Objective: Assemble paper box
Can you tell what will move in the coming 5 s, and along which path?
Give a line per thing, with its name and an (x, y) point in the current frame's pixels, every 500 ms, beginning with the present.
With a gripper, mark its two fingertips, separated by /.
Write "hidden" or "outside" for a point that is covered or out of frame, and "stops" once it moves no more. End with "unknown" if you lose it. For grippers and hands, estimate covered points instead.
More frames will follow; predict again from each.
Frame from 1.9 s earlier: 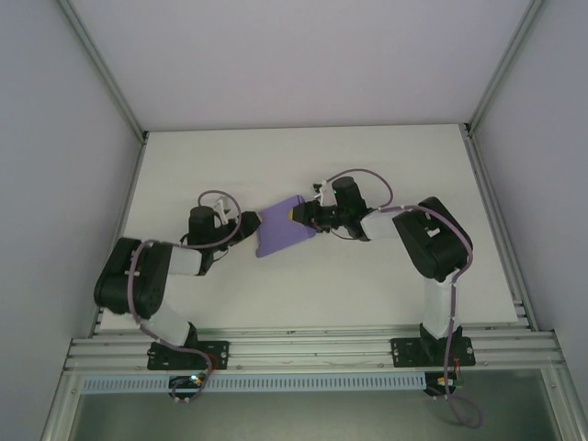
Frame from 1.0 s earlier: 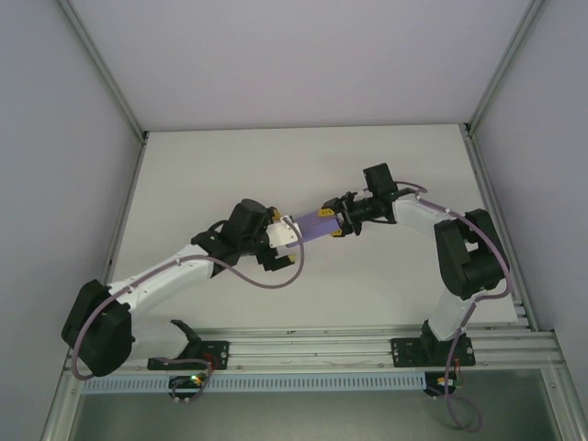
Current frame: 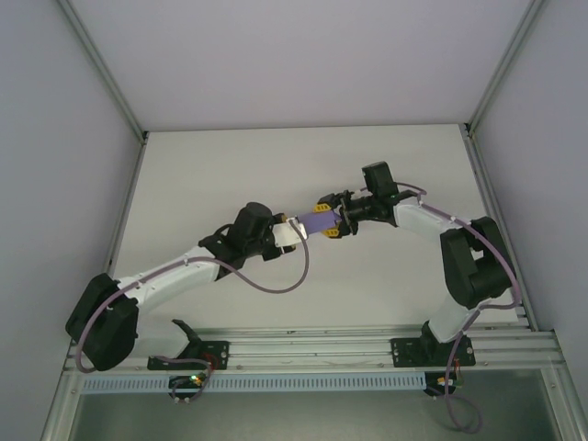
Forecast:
purple paper box: (311, 223) (304, 231) (298, 237) stops
robot's left gripper: (287, 218)/(293, 234) (279, 224)/(285, 240) (279, 232)/(284, 245) (280, 235)/(285, 247) (281, 234)/(286, 246) (283, 235)/(287, 247) (281, 234)/(286, 247) (271, 219)/(285, 244) (274, 229)/(284, 246) (276, 229)/(284, 243) (272, 220)/(287, 243)
robot's right gripper: (313, 211)/(319, 228) (357, 184)/(382, 193) (344, 212)/(368, 201) (321, 218)/(333, 207) (323, 212)/(323, 212) (325, 215)/(325, 215) (325, 218)/(325, 218) stops

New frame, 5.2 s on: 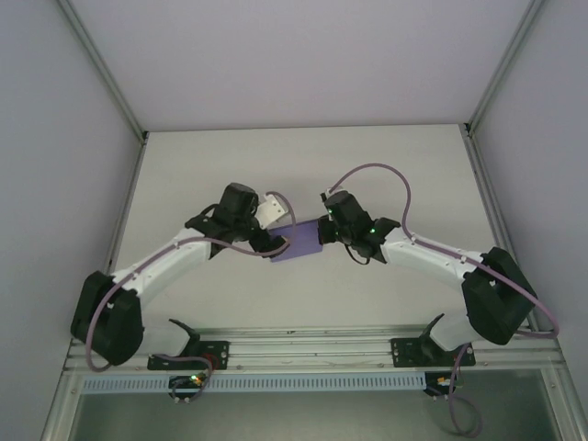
robot's left gripper: (266, 210)/(286, 236) (247, 217)/(267, 228) (256, 220)/(260, 222) (259, 217)/(259, 217) (255, 220)/(255, 219) (254, 225)/(254, 225) (253, 225)/(253, 225) (253, 228)/(253, 228) (255, 230)/(255, 230) stops
robot's right gripper: (323, 221)/(323, 221) (319, 220)/(319, 220) (317, 222)/(317, 222) (316, 224)/(316, 224) (311, 225)/(311, 225) (312, 224)/(312, 224) (304, 233)/(320, 223) (302, 234)/(314, 228) (298, 239)/(314, 231) (305, 228)/(313, 225) (314, 225)/(315, 225)

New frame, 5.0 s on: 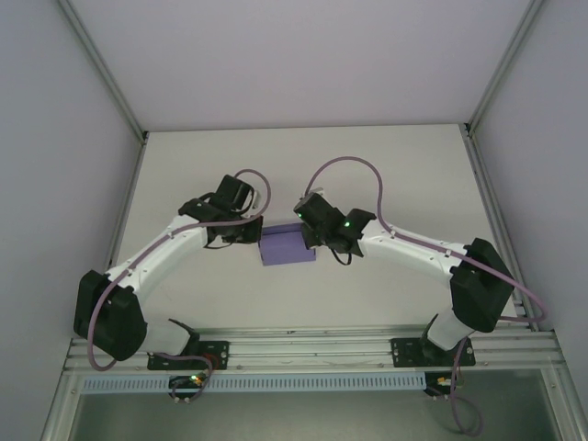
purple paper box: (288, 243) (290, 249) (292, 252) (295, 252) (296, 252) (296, 250) (291, 249) (294, 243) (297, 246) stops
robot's left gripper: (257, 231)/(257, 231) (261, 234)/(261, 234) (263, 238)/(263, 238) (265, 242)/(265, 242) (266, 242)/(266, 242) (257, 244)/(270, 247) (249, 229)/(267, 228) (267, 230)/(270, 229) (269, 237)/(271, 237) (272, 234)/(274, 234) (271, 233)/(276, 233)
robot's right gripper: (315, 225)/(315, 225) (317, 236)/(317, 236) (317, 245)/(317, 245) (312, 261)/(323, 259) (307, 226)/(328, 223) (305, 236)/(323, 234) (304, 235)/(320, 234) (314, 228)/(319, 229) (319, 236)/(322, 236) (313, 234)/(327, 230) (297, 246)/(309, 215)

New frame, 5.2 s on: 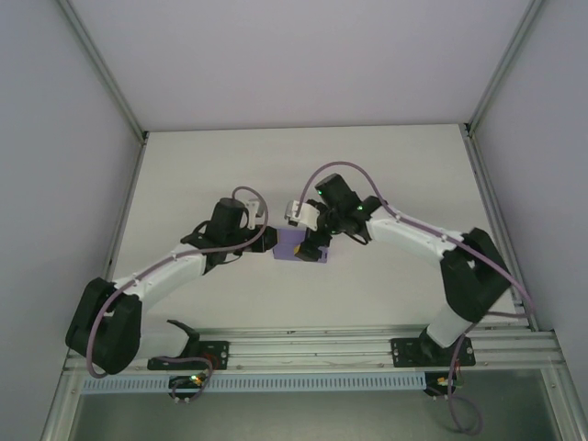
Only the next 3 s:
purple paper box: (300, 243) (300, 242) (302, 230) (305, 218) (306, 213) stops
robot's left gripper: (271, 232)/(276, 232) (269, 231)/(275, 231) (227, 219)/(258, 218) (194, 233)/(227, 224) (189, 229)/(222, 220) (152, 229)/(183, 216) (164, 221)/(195, 214)
robot's right gripper: (295, 249)/(301, 217) (298, 249)/(299, 231) (303, 223)/(306, 211) (307, 224)/(308, 201) (311, 242)/(313, 209) (378, 202)/(410, 193) (387, 209)/(418, 205)

